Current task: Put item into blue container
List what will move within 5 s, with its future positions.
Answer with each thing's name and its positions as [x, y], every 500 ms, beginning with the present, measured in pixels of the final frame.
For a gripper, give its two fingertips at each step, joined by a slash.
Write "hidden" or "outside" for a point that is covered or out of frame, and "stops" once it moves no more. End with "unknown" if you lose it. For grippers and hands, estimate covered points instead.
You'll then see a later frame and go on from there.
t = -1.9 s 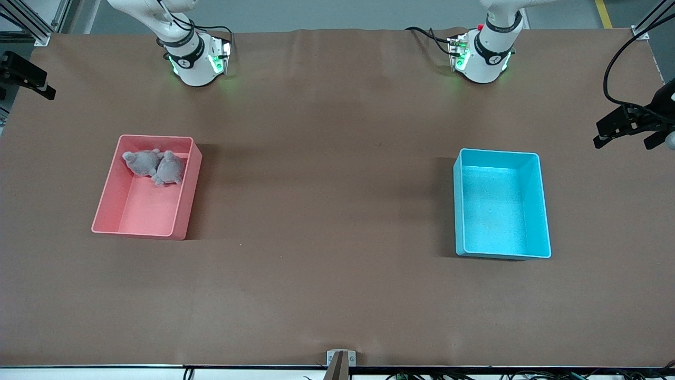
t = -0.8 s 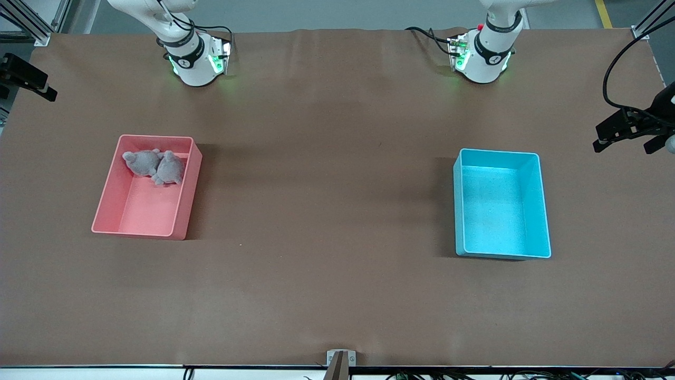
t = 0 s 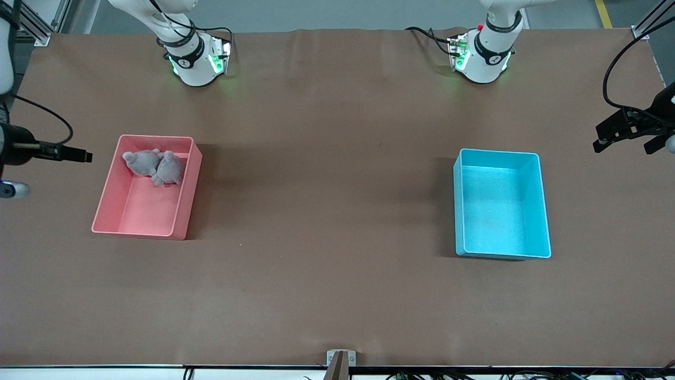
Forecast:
grey plush toy: [169, 168] [169, 168] [169, 168] [169, 168] [169, 168] [166, 166] [153, 163] [217, 165] [269, 169] [302, 175] [324, 179]
robot's left gripper: [597, 149]/[644, 150] [597, 149]/[644, 151] [596, 149]/[643, 151] [596, 149]/[643, 151] [596, 149]/[643, 151] [596, 149]/[643, 151] [595, 150]/[642, 151] [579, 154]/[624, 157] [557, 160]/[600, 165] [544, 161]/[584, 166] [543, 161]/[583, 167]
robot's right gripper: [54, 152]/[90, 157] [108, 166]/[136, 175] [143, 161]/[167, 172] [154, 159]/[176, 171] [162, 161]/[178, 170] [169, 161]/[173, 164] [151, 159]/[155, 162] [213, 159]/[217, 163] [281, 165]/[284, 169] [315, 171]/[318, 175] [329, 174]/[331, 178]

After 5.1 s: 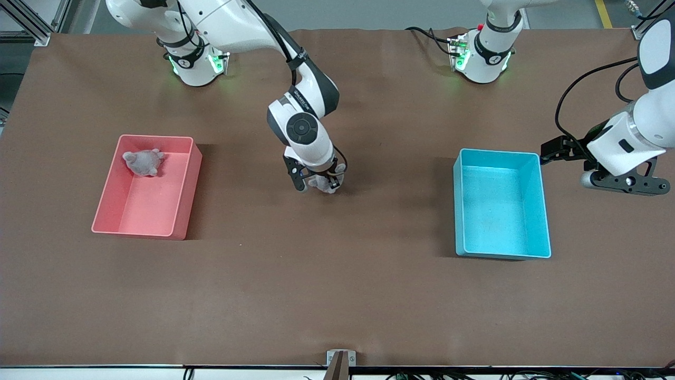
robot's left gripper: [543, 161]/[583, 167] [520, 160]/[560, 163] [465, 158]/[504, 159] [383, 165]/[418, 163] [339, 175]/[371, 174] [333, 180]/[364, 178] [324, 187]/[353, 185] [318, 183]/[346, 183] [313, 176]/[341, 176] [317, 179]/[343, 179] [322, 180]/[334, 181]
robot's right gripper: [331, 175]/[333, 178] [335, 173]/[339, 183] [307, 167]/[321, 191] [229, 163]/[254, 182] [155, 167]/[187, 175] [118, 169]/[149, 175] [108, 159]/[136, 167] [122, 155]/[148, 163] [127, 155]/[152, 164] stops

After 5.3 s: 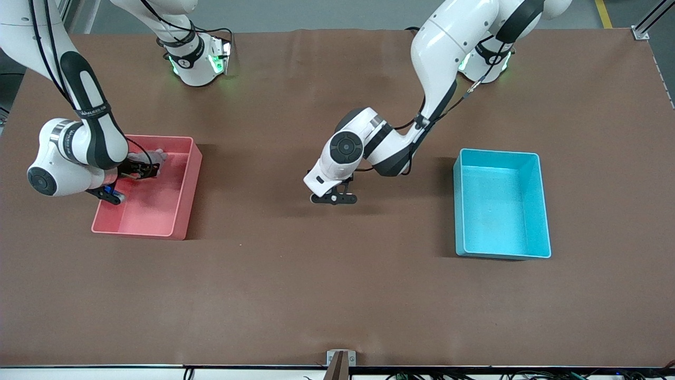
grey plush toy: hidden hidden hidden [478, 177] hidden [509, 192] [509, 196] stops
grey plush toy: [146, 163] [150, 163] [147, 163] [144, 164] [156, 169] [193, 174] [260, 179] [315, 183] [334, 187] stops
robot's left gripper: [323, 181]/[329, 181] [361, 173]/[367, 173] [440, 174]/[447, 175] [481, 175]/[488, 176] [498, 177]/[504, 179] [508, 186]/[514, 188] [511, 192]/[516, 194] [505, 191]/[523, 197] [499, 191]/[528, 201] [477, 191]/[508, 195] [414, 188]/[445, 184]
robot's right gripper: [134, 155]/[157, 165] [140, 156]/[154, 163] [146, 159]/[150, 161] [134, 162]/[138, 163] [138, 167]/[141, 169] [183, 169]/[186, 172] [272, 169]/[275, 172] [314, 176]/[316, 179] [335, 177]/[338, 182] [324, 173]/[337, 194] [272, 173]/[293, 195]

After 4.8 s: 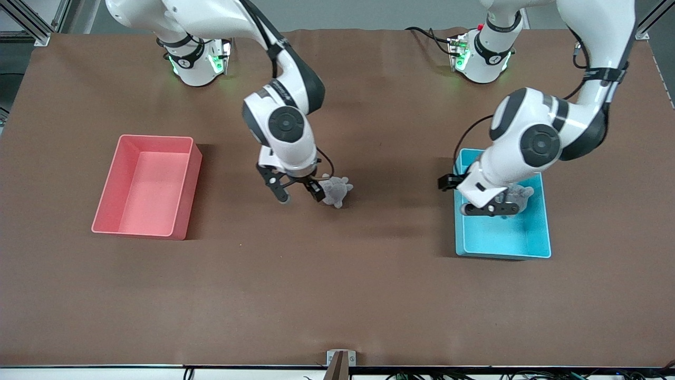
grey plush toy: [334, 190] [334, 190] [334, 190] [334, 190] [334, 190] [334, 190] [334, 190] [335, 192] hidden [468, 194] [478, 194]
robot's left gripper: [447, 189]/[478, 188] [367, 182]/[396, 175] [329, 195]/[355, 184] [319, 197]/[344, 185] [320, 195]/[344, 184] [321, 194]/[344, 183] [326, 192]/[335, 189] [331, 194]/[337, 191] [380, 184]/[386, 183] [453, 187]/[459, 187] [475, 188]/[480, 188]
robot's right gripper: [302, 173]/[318, 196] [219, 176]/[245, 195] [125, 190]/[157, 197] [46, 189]/[83, 194] [43, 183]/[81, 188] [51, 183]/[89, 187] [53, 186]/[92, 188] [34, 185]/[74, 188] [32, 183]/[72, 187] [36, 182]/[75, 186] [40, 177]/[79, 180]

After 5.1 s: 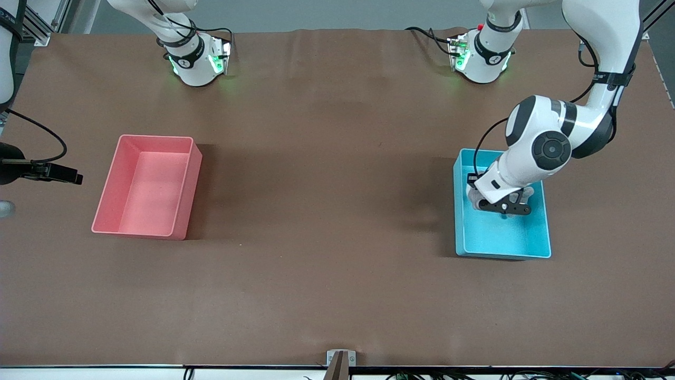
robot's left gripper: [478, 188]/[483, 189] [485, 191]/[491, 192] [478, 192]/[485, 193] [474, 192]/[492, 195] [493, 182]/[527, 186] [514, 147]/[554, 149] [544, 133]/[589, 134] [566, 139]/[612, 139] [573, 157]/[619, 157] stops
robot's right gripper: [41, 176]/[80, 180] [39, 171]/[78, 175] [35, 166]/[75, 169] [26, 143]/[67, 147] [22, 122]/[63, 125] [17, 111]/[59, 113] [14, 107]/[56, 109] [13, 109]/[57, 108] [12, 104]/[56, 103] stops

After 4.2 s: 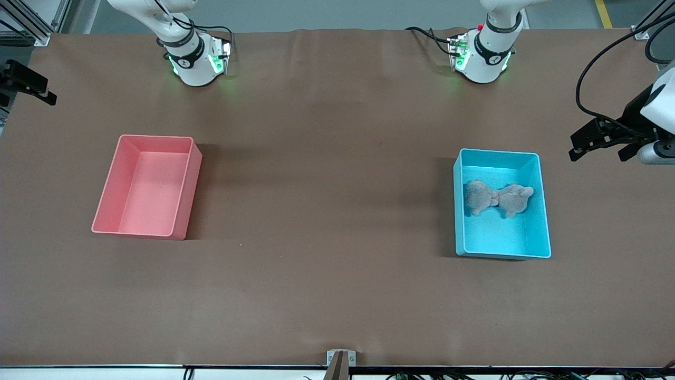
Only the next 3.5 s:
robot's left gripper: [573, 158]/[618, 158] [570, 157]/[616, 158] [569, 157]/[615, 158] [579, 159]/[625, 158] [577, 158]/[623, 157] [583, 146]/[630, 145] stops

